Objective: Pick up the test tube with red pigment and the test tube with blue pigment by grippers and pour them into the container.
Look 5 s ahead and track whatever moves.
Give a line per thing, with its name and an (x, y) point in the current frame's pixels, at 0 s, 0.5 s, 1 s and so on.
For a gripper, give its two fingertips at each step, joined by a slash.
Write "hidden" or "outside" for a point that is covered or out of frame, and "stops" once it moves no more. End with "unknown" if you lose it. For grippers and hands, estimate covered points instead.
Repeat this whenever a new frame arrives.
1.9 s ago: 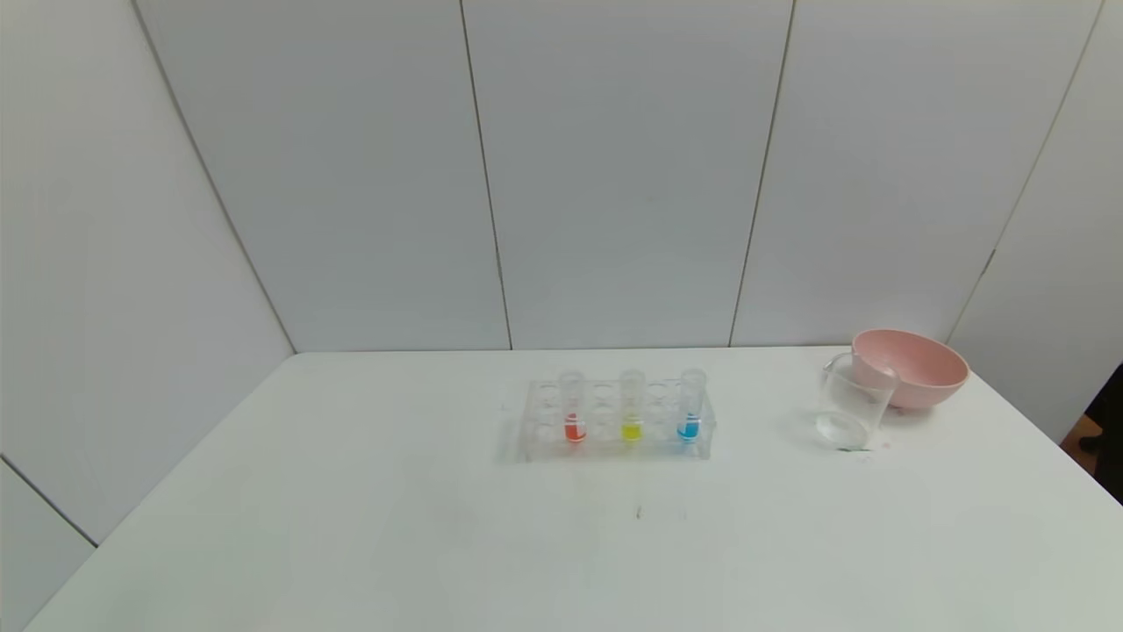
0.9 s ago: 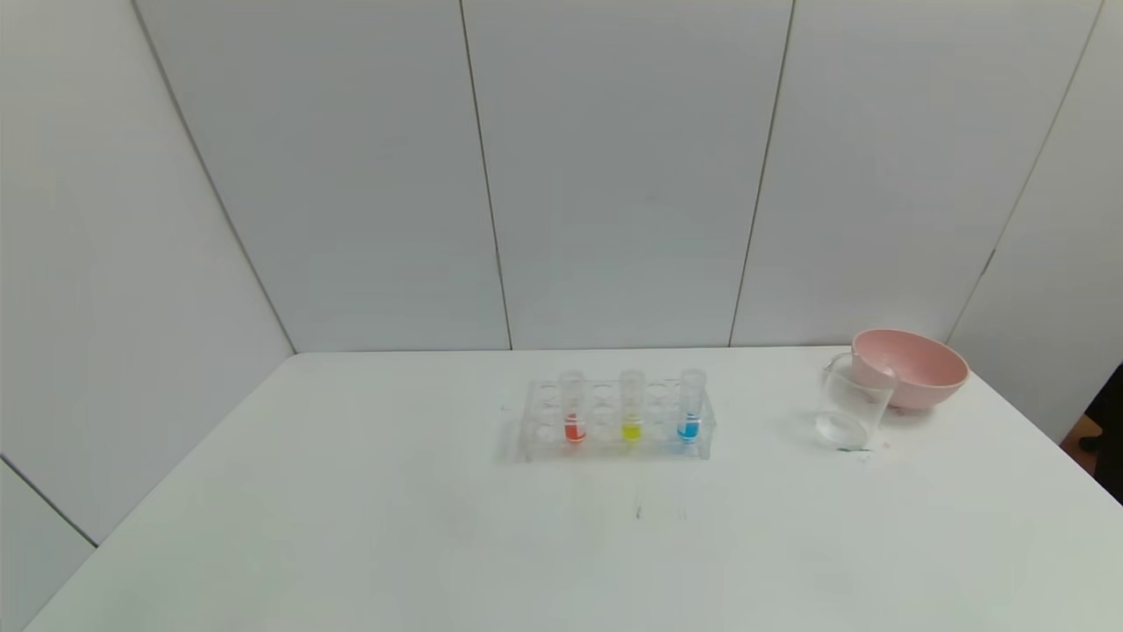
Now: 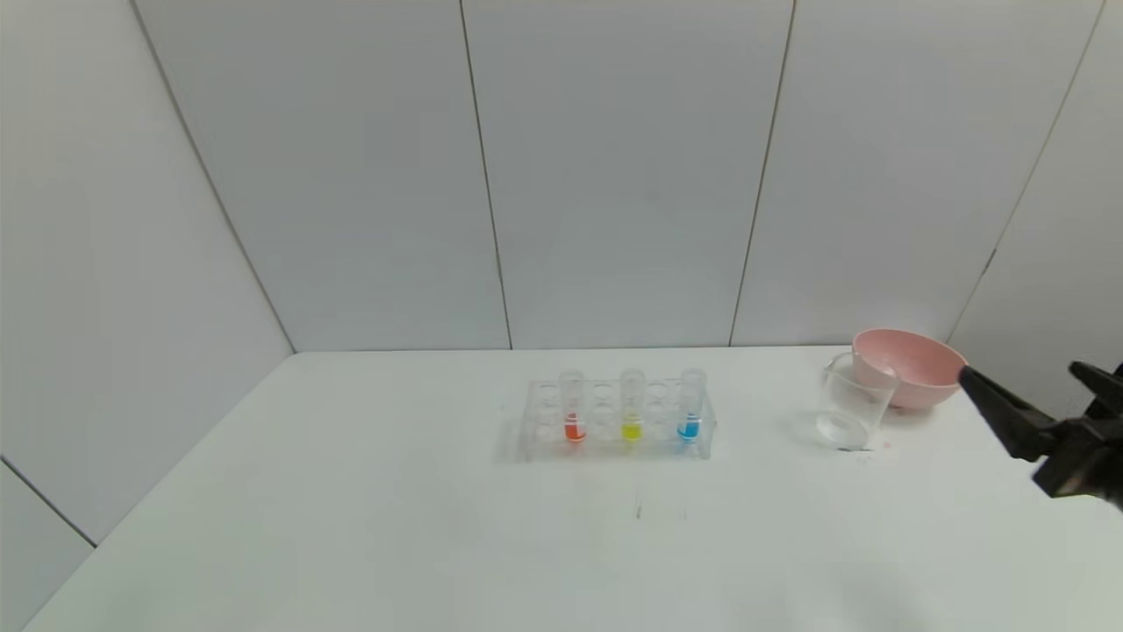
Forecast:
robot's right gripper: (967, 374)/(1073, 370) (727, 398)/(823, 384) (617, 426)/(710, 407) (558, 429)/(645, 411) (536, 424)/(617, 408) (536, 394)/(611, 382) (539, 390)/(611, 380) (552, 387)/(595, 381) (564, 384)/(583, 381) (559, 369)/(579, 365) (555, 327)/(577, 324)

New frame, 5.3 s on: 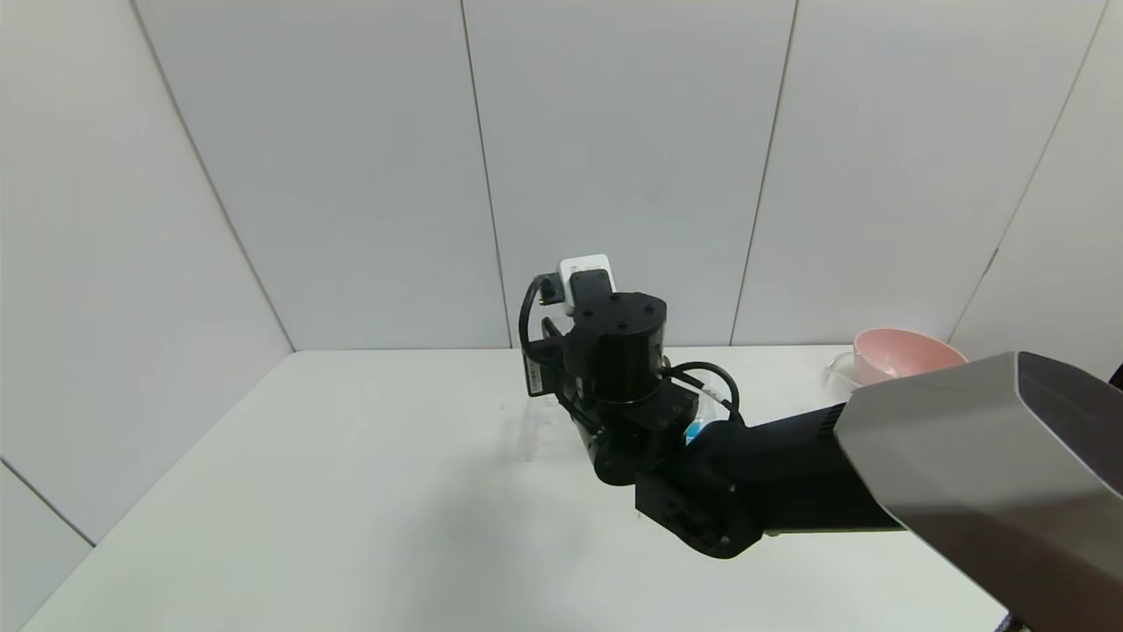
test tube with red pigment: hidden hidden (702, 406) (838, 410) (924, 394) (956, 349) (965, 336) (969, 335) (960, 339) (944, 343) (947, 351)
robot's right gripper: (557, 320)/(578, 317) (584, 335)/(607, 328) (684, 379)/(707, 368) (831, 384)/(850, 375) (921, 366)/(935, 357) (950, 325)/(964, 316) (952, 301)/(964, 293) (949, 326)/(956, 314) (935, 328)/(939, 314) (917, 338)/(921, 323) (917, 354)/(920, 338)

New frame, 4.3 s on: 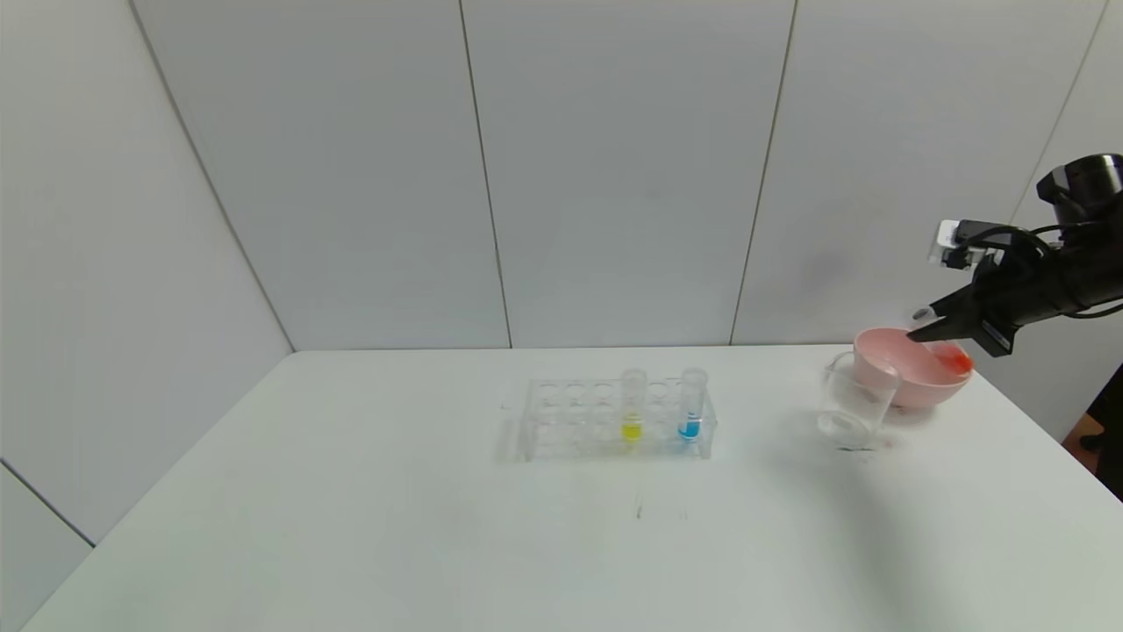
test tube with red pigment: (942, 341) (946, 348) (950, 356) (953, 361) (956, 361) (958, 359) (953, 347) (942, 342) (948, 337) (950, 334) (931, 325)
robot's right gripper: (916, 334)/(920, 319) (919, 353)/(922, 337) (919, 357)/(921, 340) (919, 366)/(920, 348) (925, 371)/(926, 353) (920, 367)/(920, 349) (920, 353)/(918, 334) (911, 351)/(908, 332) (920, 347)/(916, 328) (916, 345)/(912, 326) (899, 331)/(897, 312)

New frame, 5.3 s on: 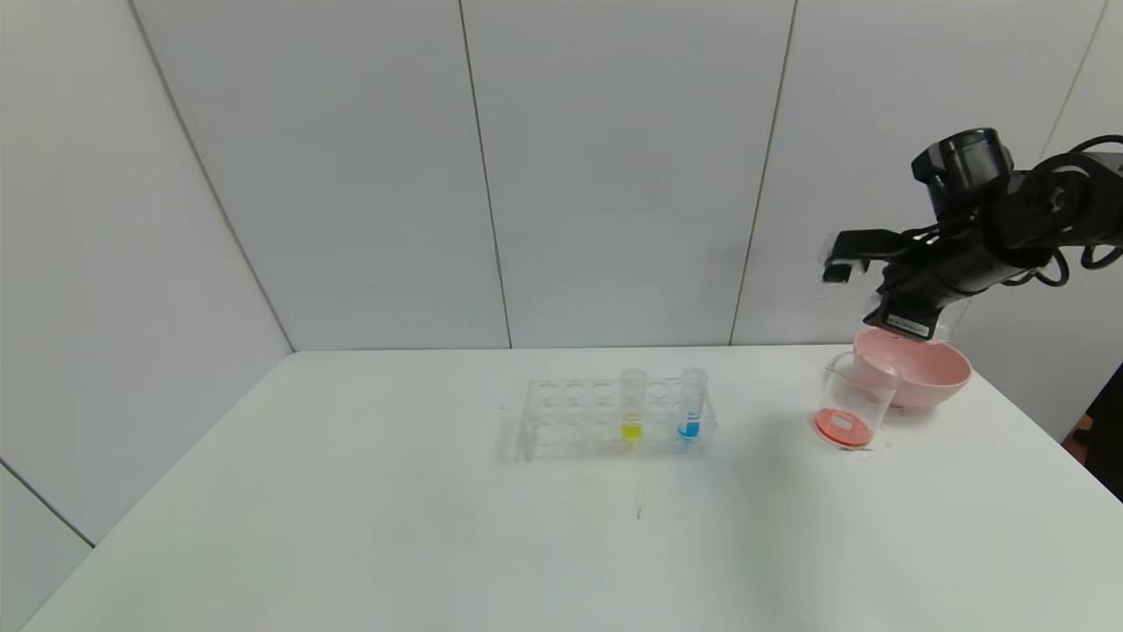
test tube with red pigment: (909, 316) (847, 275) (886, 285) (942, 278) (953, 277) (942, 303) (921, 336) (914, 359) (912, 369) stops
robot's right gripper: (871, 318)/(876, 300) (825, 243)/(841, 237) (870, 249)/(887, 246) (939, 248)/(959, 247) (948, 244)/(967, 244) (944, 280)/(960, 280) (926, 302)/(952, 303) (918, 299)/(966, 299) (926, 334)/(985, 334) (923, 383)/(1001, 381) (820, 410)/(914, 405)

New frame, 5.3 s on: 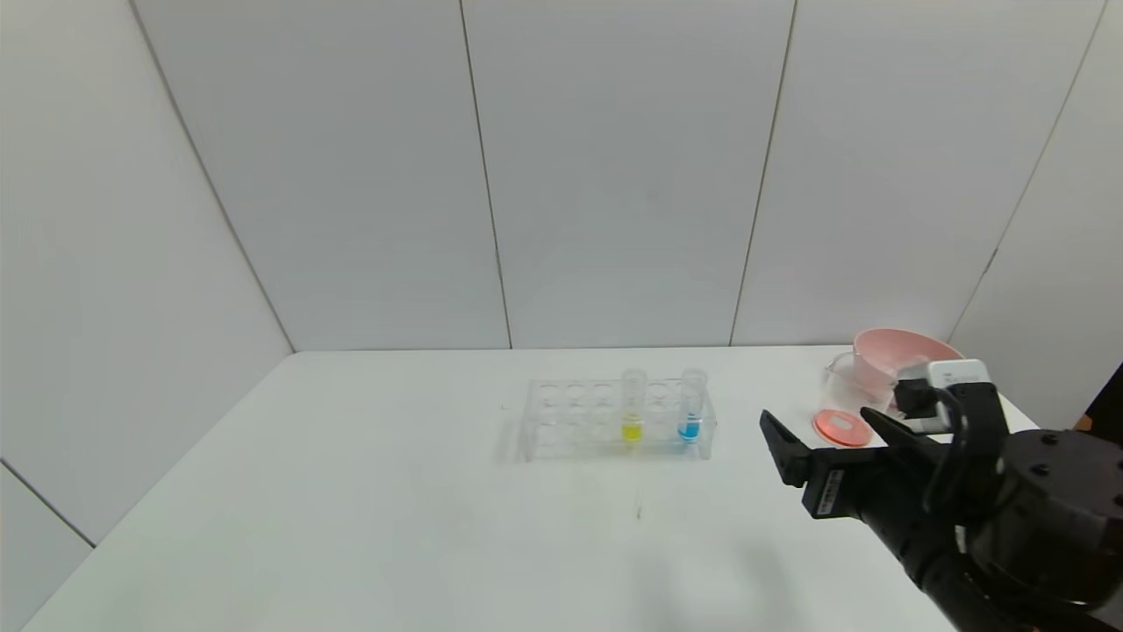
test tube with blue pigment: (691, 406) (691, 406) (691, 406) (691, 406) hidden hidden hidden hidden hidden hidden (835, 363)
robot's right gripper: (763, 414)/(858, 412) (681, 395)/(766, 393) (661, 386)/(738, 383) (660, 383)/(734, 379) (670, 382)/(721, 379) (684, 383)/(703, 382) (684, 379)/(703, 377) (692, 330)/(713, 328) (695, 323)/(715, 321) (721, 328)/(742, 324) (843, 335)/(858, 330)

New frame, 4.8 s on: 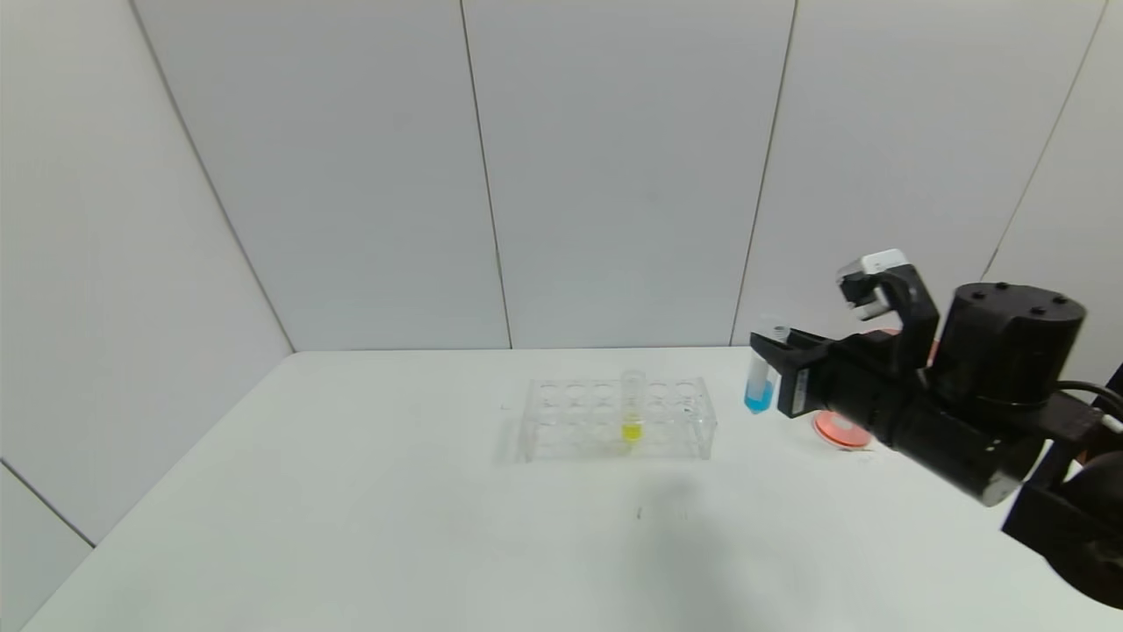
test tube with blue pigment: (765, 365) (941, 360) (1014, 343) (986, 333) (955, 337) (954, 340) (954, 345) (950, 351) (946, 357) stops
robot's right gripper: (778, 337)/(796, 333) (963, 330)/(973, 325) (1031, 315)/(1042, 309) (986, 304)/(996, 300) (945, 309)/(953, 304) (942, 313)/(949, 303) (912, 342)/(916, 328) (903, 350)/(906, 335) (913, 359)/(914, 342) stops

